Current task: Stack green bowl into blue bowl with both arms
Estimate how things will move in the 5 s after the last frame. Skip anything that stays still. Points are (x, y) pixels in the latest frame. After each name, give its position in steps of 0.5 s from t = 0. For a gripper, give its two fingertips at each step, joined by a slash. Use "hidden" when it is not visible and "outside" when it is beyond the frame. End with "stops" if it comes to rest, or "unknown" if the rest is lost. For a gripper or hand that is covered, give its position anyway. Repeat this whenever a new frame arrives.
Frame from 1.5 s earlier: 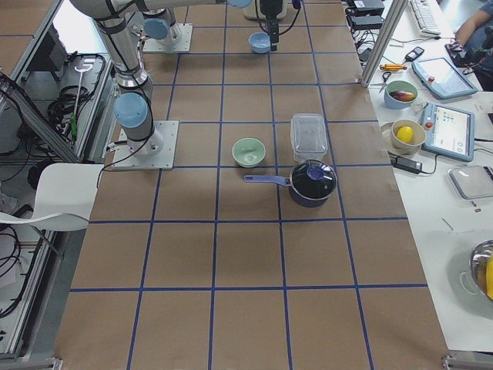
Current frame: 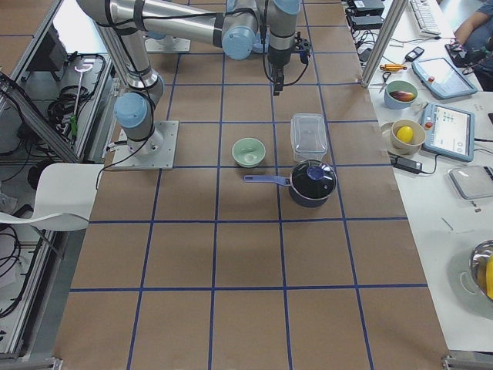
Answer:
green bowl: (249, 153) (249, 153) (249, 153) (249, 153) (249, 153) (254, 134) (260, 111) (266, 88) (265, 79) stops
blue bowl: (260, 42) (260, 42) (261, 52) (261, 63) (261, 74) (262, 78) (262, 80) stops
right gripper: (276, 96)/(278, 91) (269, 128)/(273, 123) (262, 142)/(265, 138) (255, 154)/(258, 149) (249, 166)/(250, 161) (252, 149)/(253, 145) (257, 125)/(258, 122) (263, 101)/(263, 98) (261, 87)/(262, 85) (260, 82)/(262, 80) (260, 84)/(263, 81)
left gripper: (260, 47)/(260, 42) (260, 46)/(260, 44) (260, 57)/(260, 54) (261, 69)/(261, 66) (262, 81)/(262, 78) outside outside outside outside outside outside

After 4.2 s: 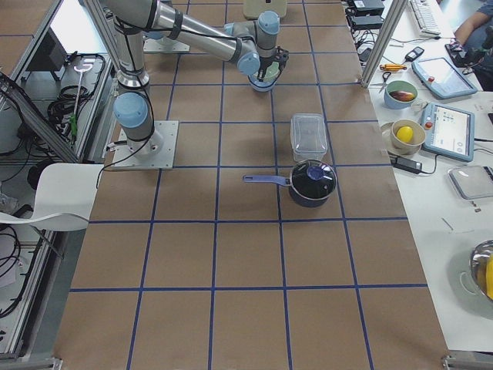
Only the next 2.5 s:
right gripper: (260, 81)/(262, 79) (260, 83)/(262, 80) (264, 82)/(266, 78) (274, 74)/(276, 71) (273, 68)/(274, 65) (271, 66)/(273, 63)

